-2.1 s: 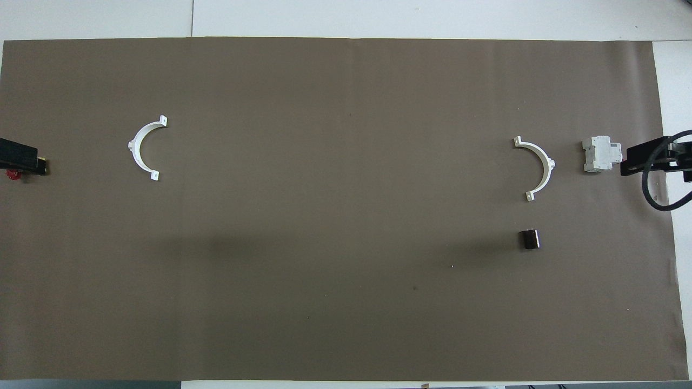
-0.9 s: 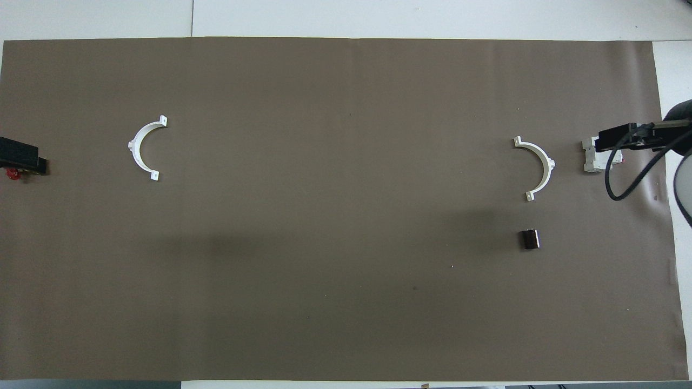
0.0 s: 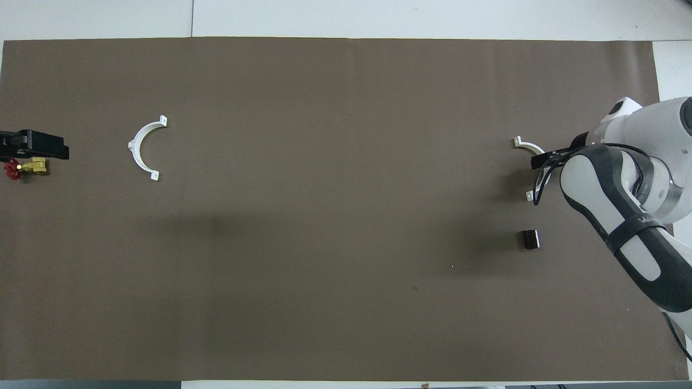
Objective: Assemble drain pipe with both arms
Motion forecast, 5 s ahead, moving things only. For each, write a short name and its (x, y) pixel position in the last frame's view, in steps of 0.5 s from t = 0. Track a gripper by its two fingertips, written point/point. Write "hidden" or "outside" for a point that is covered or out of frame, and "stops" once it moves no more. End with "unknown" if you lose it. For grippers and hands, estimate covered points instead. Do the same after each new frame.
white half-ring pipe clamp: (147, 148) (147, 148) (147, 148) (147, 148) (147, 148) (141, 141) (142, 140) (157, 139) (191, 139) (215, 140) (223, 139)
white half-ring pipe clamp: (535, 169) (535, 169) (535, 169) (535, 169) (535, 169) (527, 167) (450, 142) (347, 158) (340, 166) (333, 172) (334, 174)
robot's left gripper: (60, 152)/(4, 155) (105, 142)/(59, 144) (131, 137)/(90, 138) (146, 146)/(111, 145) (137, 145)/(125, 145) (127, 139)/(118, 139) (128, 139)/(118, 139) (144, 138)/(134, 138) (181, 140)/(172, 140) (205, 141)/(196, 142) (212, 140)/(204, 141)
robot's right gripper: (569, 158)/(535, 164) (563, 155)/(535, 162) (559, 155)/(536, 162) (558, 156)/(536, 163) (553, 160)/(539, 164) (546, 159)/(539, 161) (462, 134)/(453, 136) (363, 155)/(355, 155) (355, 162)/(347, 163) (350, 169)/(340, 170) (361, 165)/(336, 167)

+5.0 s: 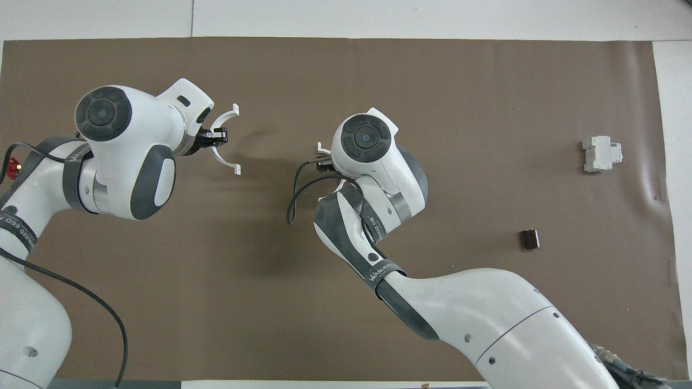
white half-ring pipe clamp: (223, 139) (254, 136) (281, 156) (293, 168) (300, 173) stops
robot's left gripper: (213, 140)/(204, 141) (247, 137)/(239, 138) (280, 155)/(271, 156) (283, 167)/(275, 167) (289, 172)/(281, 172) (294, 172)/(286, 172) (295, 172)/(287, 172) (306, 170)/(275, 170) (253, 141)/(211, 148) (180, 143)/(134, 148) (126, 147)/(74, 153)
robot's right gripper: (361, 164)/(336, 167) (450, 125)/(413, 126) (580, 127)/(537, 128) (658, 162)/(607, 164) (646, 183)/(593, 186) (640, 184)/(587, 188) (639, 182)/(586, 185) (653, 177)/(599, 179) (670, 173)/(614, 174) (676, 167)/(618, 169) (682, 166)/(623, 169)

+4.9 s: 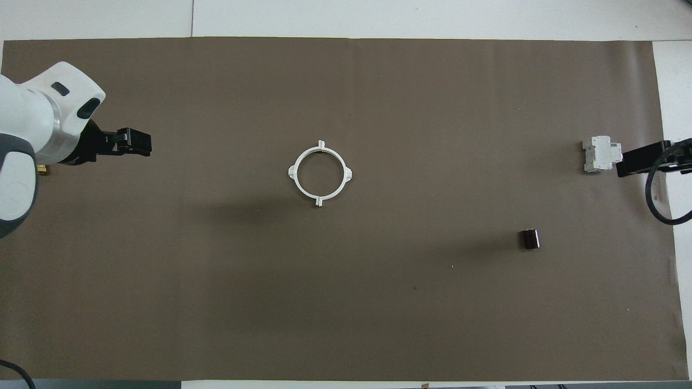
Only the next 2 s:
robot's left gripper: (143, 149)/(93, 154) (78, 150)/(23, 156) (44, 161)/outside (33, 164)/outside (35, 164)/outside

